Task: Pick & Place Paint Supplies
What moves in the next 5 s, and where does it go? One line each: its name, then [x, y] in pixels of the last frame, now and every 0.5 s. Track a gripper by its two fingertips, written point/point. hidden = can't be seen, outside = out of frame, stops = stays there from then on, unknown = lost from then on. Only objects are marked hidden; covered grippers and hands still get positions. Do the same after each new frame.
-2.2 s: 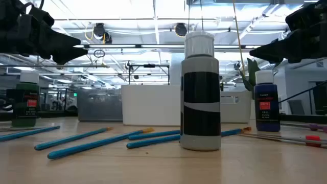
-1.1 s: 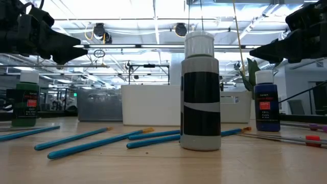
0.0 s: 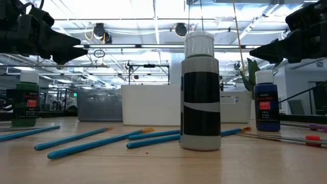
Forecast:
robot's right gripper: [255, 56]/[251, 58] [255, 56]/[251, 58] [255, 56]/[251, 58] [255, 56]/[251, 58] [255, 56]/[250, 58] [255, 56]/[250, 58] [255, 56]/[250, 58] [255, 56]/[250, 58] [255, 56]/[250, 58] [255, 56]/[250, 58] [251, 44]/[249, 53]

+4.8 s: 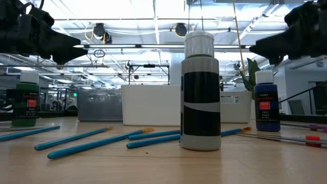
purple-handled scissors: [316, 127] [316, 127] [316, 127] [316, 127] [316, 127] [316, 127] [316, 122] [296, 83] [260, 52] [244, 74] [227, 95]
robot's right gripper: [254, 49]/[250, 54] outside/[257, 12] outside outside outside outside outside outside [244, 55]/[244, 55] [233, 79]/[233, 79] [236, 96]/[236, 96]

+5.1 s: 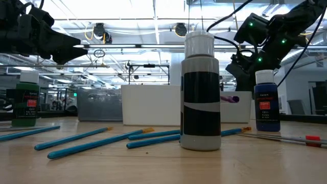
red-handled scissors: [310, 141] [310, 141] [310, 141] [310, 141] [310, 141] [310, 141] [310, 140] [311, 139] [314, 139] [317, 141] [316, 142]
robot's right gripper: [236, 97]/[237, 97] [233, 95]/[237, 96] [210, 54]/[212, 60] outside outside outside outside outside outside outside outside

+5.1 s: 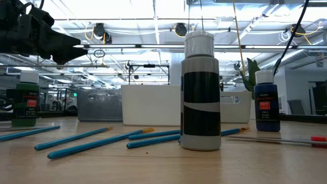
red-handled scissors: [316, 142] [311, 50] [248, 1] [233, 21] [218, 49] [220, 88] [221, 99] hidden hidden hidden hidden
robot's right gripper: outside outside outside outside/[209, 0] [211, 41]/[212, 42] [222, 83]/[222, 83] [221, 91]/[222, 91] [222, 91]/[223, 92] [220, 90]/[223, 92] [204, 68]/[208, 72] [219, 30]/[218, 36]

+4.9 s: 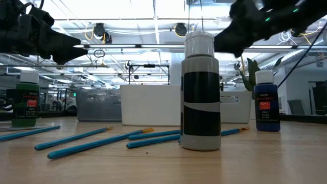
robot's right gripper: [211, 42]/[212, 47] [236, 31]/[234, 36] [253, 32]/[250, 37] [264, 5]/[258, 12] [258, 15]/[253, 21] [255, 41]/[249, 49] [281, 91]/[267, 99] [293, 113]/[278, 118] [284, 123]/[271, 122] [269, 122]/[257, 120] [262, 117]/[253, 115]

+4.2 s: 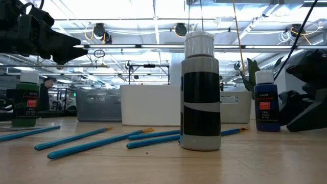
purple paint bottle: [267, 101] [265, 101] [264, 101] [262, 101] [262, 101] [263, 101] [265, 84] [248, 19] hidden hidden hidden
robot's left gripper: [88, 52]/[80, 43] [88, 52]/[80, 43] [88, 52]/[81, 43] [88, 52]/[80, 43] [88, 52]/[80, 43] [88, 52]/[81, 42] [88, 52]/[80, 42] [88, 50]/[81, 41] [87, 33]/[78, 17] [99, 31]/[94, 8] [170, 18]/outside
robot's right gripper: [273, 118]/[262, 117] [267, 121]/[255, 119] [259, 115]/[252, 115] [258, 115]/[250, 115] [254, 114]/[247, 113] [253, 119]/[246, 116] [248, 99]/[244, 99] [230, 31]/[227, 36] [210, 60]/[209, 65] [201, 70]/[200, 73] [200, 73]/[198, 76]

